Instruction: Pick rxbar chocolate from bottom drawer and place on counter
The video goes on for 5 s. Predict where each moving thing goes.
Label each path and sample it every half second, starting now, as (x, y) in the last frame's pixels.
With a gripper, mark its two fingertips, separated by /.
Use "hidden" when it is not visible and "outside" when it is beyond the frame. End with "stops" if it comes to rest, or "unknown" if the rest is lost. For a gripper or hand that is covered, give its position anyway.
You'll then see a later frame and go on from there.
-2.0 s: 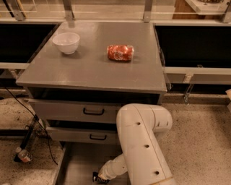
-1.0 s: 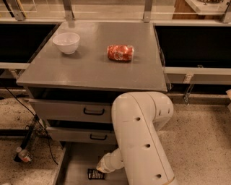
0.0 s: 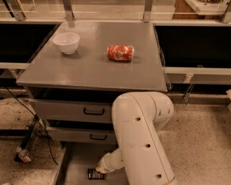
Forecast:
robot gripper: (96, 170)/(98, 165) (94, 179)/(103, 155) (94, 184)/(105, 152) (93, 184)/(104, 153) (93, 184)/(103, 153) (92, 184)/(102, 154) (92, 184)/(101, 155) (92, 184)/(100, 156) stops

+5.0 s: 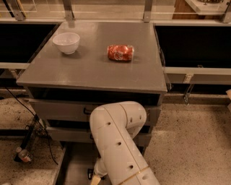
robot gripper: (91, 184)/(99, 158) (91, 184)/(98, 158) (91, 184)/(98, 159) (91, 184)/(97, 160) (90, 183)/(96, 163) (91, 183)/(97, 162) (92, 184)/(99, 159) (91, 184)/(98, 161) (91, 184)/(97, 161) (92, 184)/(99, 159) (91, 184)/(98, 159)

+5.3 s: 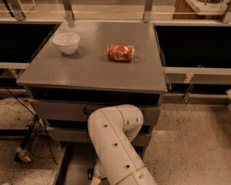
robot gripper: (91, 184)/(98, 160) (91, 184)/(97, 161) (91, 184)/(97, 163) (91, 184)/(97, 164) (91, 184)/(96, 165) (91, 182)/(95, 167) (91, 180)/(94, 170) (91, 180)/(94, 170) (91, 178)/(94, 167) (91, 176)/(94, 166) (91, 175)/(94, 165)

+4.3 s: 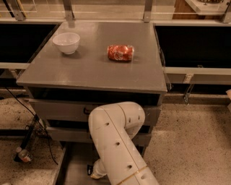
black rxbar chocolate bar: (96, 171) (96, 170) (96, 169) (99, 168) (103, 170) (108, 172) (112, 173) (113, 171) hidden hidden hidden
robot gripper: (91, 176)/(94, 166) (91, 176)/(94, 165) (92, 174)/(95, 164) (94, 174)/(97, 164) (98, 175)/(101, 165) (103, 177)/(106, 167) (106, 177)/(110, 168) (109, 176)/(113, 166) (115, 174)/(118, 164) (119, 173)/(123, 164) (119, 171)/(123, 162)

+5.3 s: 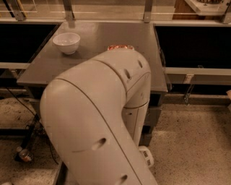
robot gripper: (119, 170)/(123, 160) (121, 169)/(124, 159) (125, 169)/(129, 159) (134, 167)/(137, 157) (140, 165)/(144, 155) (144, 163)/(147, 153) (148, 160)/(151, 151) (152, 158)/(156, 149) (158, 154)/(162, 146) (160, 150)/(164, 141) (167, 146)/(171, 138)

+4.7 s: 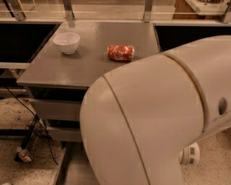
black rxbar chocolate bar: hidden hidden hidden hidden hidden hidden (208, 124) hidden hidden hidden (192, 124)
robot gripper: (162, 148)/(165, 140) (170, 145)/(174, 137) (178, 142)/(182, 135) (185, 140)/(189, 133) (191, 135)/(195, 128) (198, 131)/(201, 124) (206, 126)/(209, 121) (212, 127)/(216, 121) (218, 128)/(222, 122) (205, 128)/(209, 121) (186, 126)/(191, 119)

